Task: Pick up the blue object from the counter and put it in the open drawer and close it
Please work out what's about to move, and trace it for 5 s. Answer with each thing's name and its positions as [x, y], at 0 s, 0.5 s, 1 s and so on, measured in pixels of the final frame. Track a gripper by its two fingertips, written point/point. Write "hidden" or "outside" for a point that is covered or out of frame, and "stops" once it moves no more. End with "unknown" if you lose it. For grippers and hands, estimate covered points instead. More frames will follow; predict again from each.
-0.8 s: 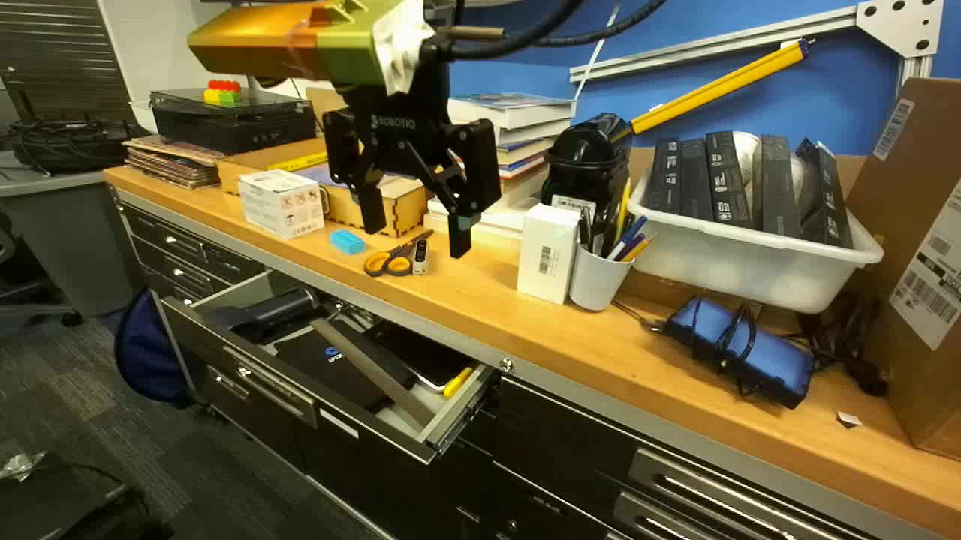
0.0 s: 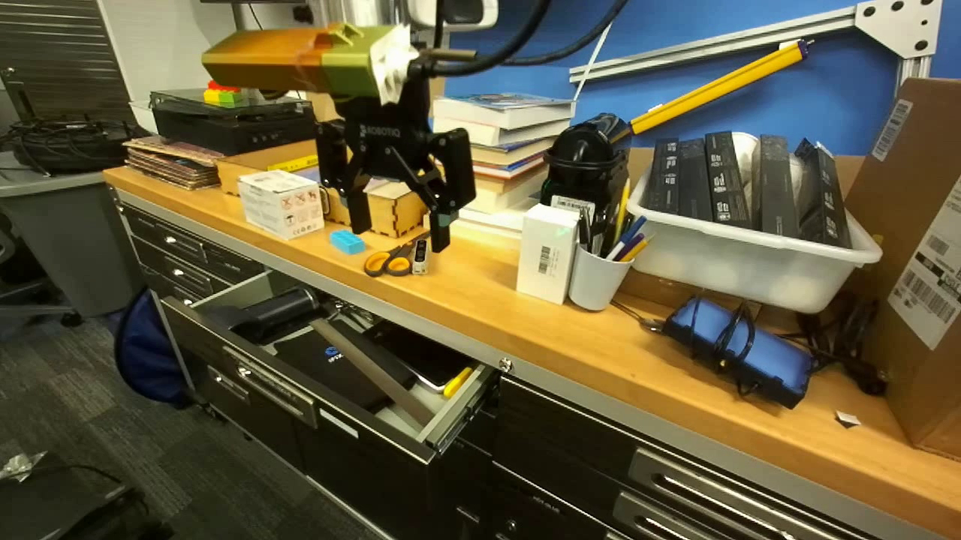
blue toy block: [347, 241] [347, 241] [347, 241] [347, 241] [352, 239] [356, 240] [358, 241] [347, 252] [340, 299] [342, 330] [348, 339]
gripper: [443, 248]/[369, 233] [362, 248]/[310, 238] [360, 241]/[321, 229] [359, 242]/[325, 231] [364, 240]/[342, 232] [378, 243]/[348, 232] [372, 244]/[350, 236] [366, 251]/[341, 242] [347, 293]/[316, 286] [373, 338]/[340, 332] [350, 358]/[300, 348]

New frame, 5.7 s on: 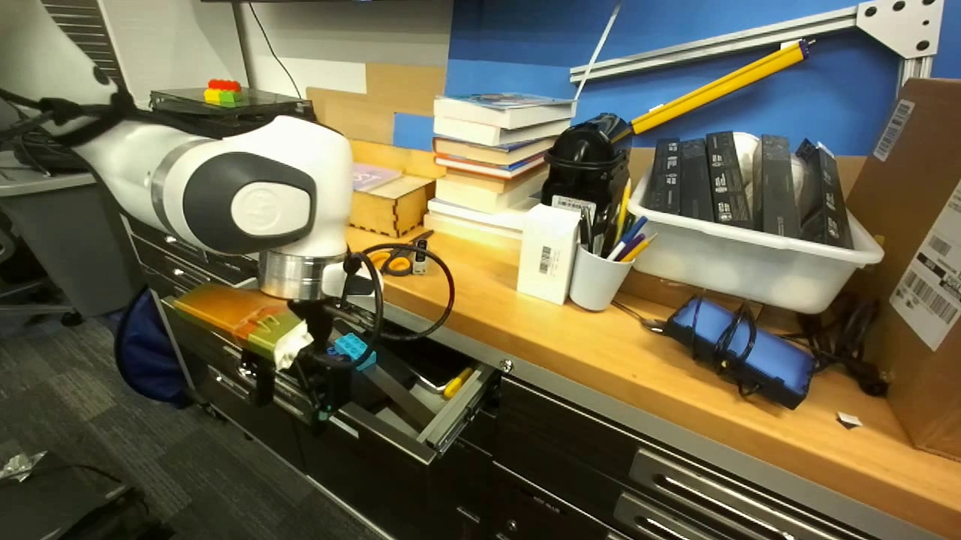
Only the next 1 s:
black drawer with metal handle: [329, 361] [349, 354] [370, 346]
gripper: [317, 432]/[265, 406] [361, 401]/[319, 376] [402, 358]/[364, 339]

